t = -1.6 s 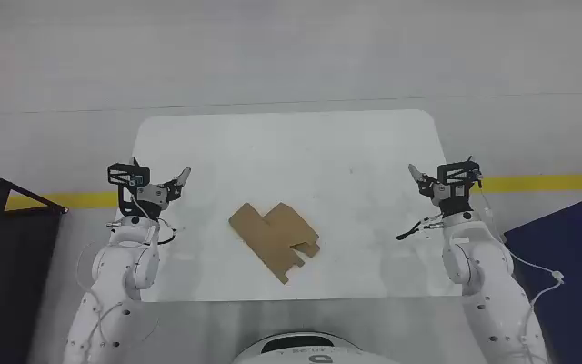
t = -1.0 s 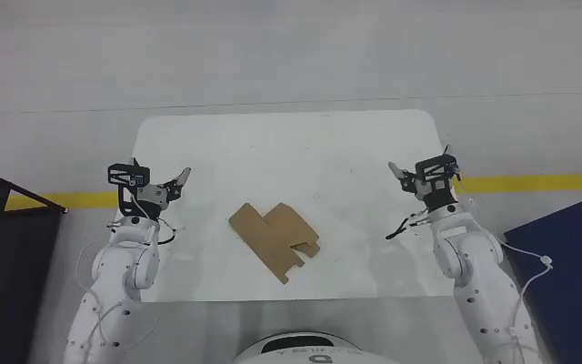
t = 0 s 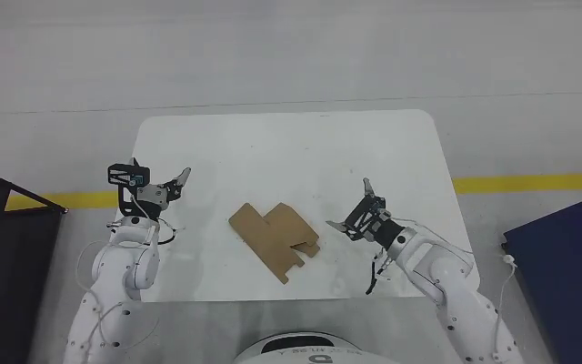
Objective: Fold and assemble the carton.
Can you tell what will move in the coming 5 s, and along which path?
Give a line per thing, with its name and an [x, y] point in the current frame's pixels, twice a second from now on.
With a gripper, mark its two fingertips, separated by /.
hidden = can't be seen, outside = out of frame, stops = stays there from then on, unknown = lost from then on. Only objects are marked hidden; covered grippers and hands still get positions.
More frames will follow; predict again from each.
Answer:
brown cardboard carton: [275, 239] [275, 239] [275, 239] [275, 239] [275, 239] [275, 238] [274, 228] [288, 203] [289, 184] [287, 171] [280, 168]
left gripper: [189, 168]/[133, 158] [189, 168]/[133, 158] [189, 168]/[133, 158] [189, 168]/[133, 158] [189, 168]/[133, 158] [189, 168]/[133, 158] [189, 168]/[133, 158] [189, 168]/[133, 158] [209, 176]/[183, 181] [224, 178]/[228, 199] [236, 170]/[247, 197]
right gripper: [326, 222]/[366, 178] [320, 229]/[346, 197] [313, 236]/[327, 217] [316, 233]/[324, 225] [315, 233]/[323, 226] [310, 237]/[319, 229] [308, 240]/[312, 228] [322, 218]/[325, 216] [327, 203]/[328, 205] [325, 192]/[326, 196] [317, 189]/[318, 193]

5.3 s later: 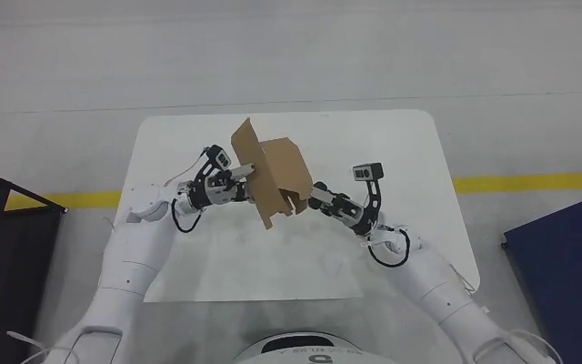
brown cardboard carton: [272, 172] [270, 171] [267, 169] [255, 158] [246, 135] [238, 116] [232, 97] [215, 92] [232, 117] [278, 167] [280, 167]
left gripper: [254, 167]/[258, 191] [260, 174]/[259, 179] [256, 173]/[254, 177] [245, 162]/[244, 166] [233, 143]/[235, 147] [230, 130]/[233, 132] [225, 122]/[225, 117] [209, 116]/[209, 112] [224, 132]/[223, 132] [265, 167]/[262, 172] [268, 168]/[265, 174]
right gripper: [311, 191]/[313, 195] [313, 187]/[315, 192] [318, 187]/[317, 192] [328, 184]/[321, 192] [328, 184]/[321, 192] [328, 184]/[321, 192] [328, 184]/[321, 192] [328, 184]/[321, 192] [328, 184]/[321, 192] [328, 184]/[321, 192] [333, 183]/[325, 190]

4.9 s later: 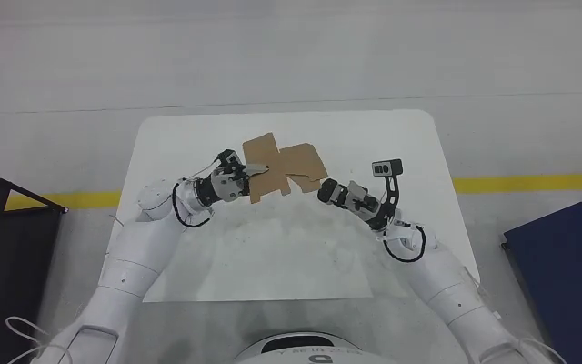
brown cardboard carton: [282, 167] [272, 166] [282, 163] [283, 160] [286, 169] [291, 175] [295, 174] [318, 160] [319, 158] [318, 160] [340, 149]
left gripper: [268, 167]/[266, 173] [266, 172]/[264, 177] [276, 170]/[274, 175] [277, 166]/[275, 170] [278, 175]/[276, 179] [285, 181]/[282, 185] [283, 179]/[280, 184] [236, 157]/[247, 176] [240, 165]/[251, 183] [236, 161]/[253, 187] [279, 194]/[257, 170]
right gripper: [328, 184]/[321, 192] [352, 177]/[340, 184] [351, 182]/[342, 185] [346, 184]/[337, 186] [353, 173]/[343, 176] [327, 185]/[330, 188] [326, 187]/[328, 191] [346, 176]/[346, 181] [345, 175]/[339, 182] [344, 176]/[337, 184] [355, 178]/[354, 177]

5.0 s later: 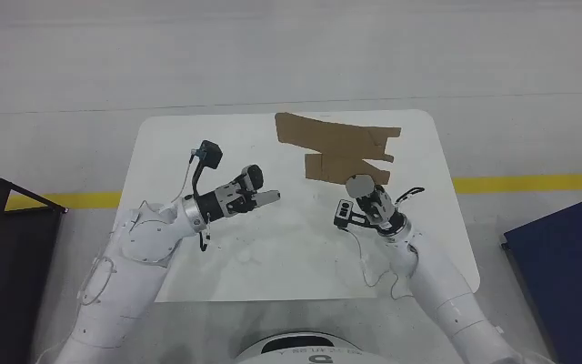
brown cardboard carton: [340, 149] [327, 154] [323, 155] [322, 154] [322, 157] [315, 167] [308, 170] [302, 167] [296, 164] [289, 162] [285, 159]
left gripper: [279, 194]/[257, 170] [296, 189]/[280, 172] [301, 187]/[290, 176] [300, 184]/[293, 176] [278, 175]/[274, 167] [258, 164]/[258, 161] [268, 163]/[265, 166] [270, 163]/[267, 166] [271, 163]/[269, 166] [269, 162]/[266, 165] [264, 159]/[261, 163]
right gripper: [355, 178]/[354, 177] [347, 183]/[346, 182] [344, 184]/[343, 183] [343, 184]/[342, 183] [344, 186]/[343, 185] [340, 193]/[339, 192] [342, 191]/[341, 193] [355, 180]/[354, 191] [368, 170]/[367, 189] [374, 158]/[352, 198] [382, 149]/[340, 196]

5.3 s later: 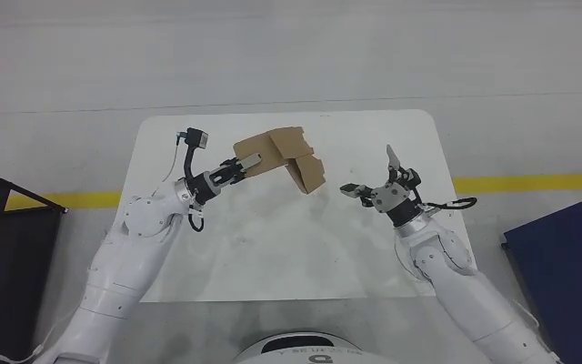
brown cardboard carton: [283, 157] [288, 164] [293, 172] [295, 174] [295, 174] [299, 175] [317, 170] [338, 164] [355, 162] [342, 171] [321, 183]
left gripper: [260, 157]/[258, 161] [268, 164]/[265, 168] [275, 172]/[273, 175] [280, 175]/[278, 178] [284, 174]/[281, 177] [287, 177]/[283, 179] [291, 187]/[285, 180] [279, 182]/[273, 175] [256, 165]/[252, 164] [251, 162]/[247, 162] [251, 162]/[247, 162]
right gripper: [388, 145]/[341, 188] [354, 166]/[341, 185] [320, 187]/[340, 182] [309, 194]/[338, 180] [314, 191]/[334, 179] [312, 187]/[327, 178] [336, 171]/[352, 162] [357, 161]/[377, 152] [368, 157]/[391, 150] [353, 167]/[372, 157] [332, 181]/[345, 167]

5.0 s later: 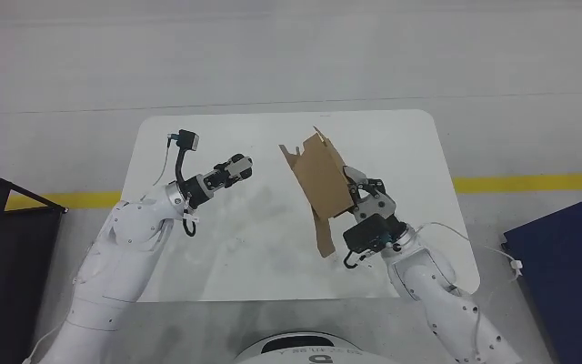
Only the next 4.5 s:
brown cardboard carton: [321, 183] [327, 187] [333, 191] [335, 195] [326, 201] [322, 199] [321, 197] [321, 197] [320, 197] [317, 201]
left gripper: [251, 162]/[247, 162] [260, 168]/[253, 161] [269, 173]/[258, 159] [280, 176]/[266, 157] [299, 172]/[277, 152] [302, 173]/[278, 154] [294, 167]/[268, 148] [276, 156]/[253, 143] [286, 165]/[260, 149] [289, 165]/[260, 151]
right gripper: [332, 181]/[345, 167] [338, 185]/[354, 170] [345, 188]/[363, 174] [348, 193]/[367, 179] [337, 199]/[355, 183] [334, 197]/[352, 181] [333, 195]/[350, 178] [333, 195]/[350, 178] [332, 195]/[349, 178] [327, 199]/[344, 183]

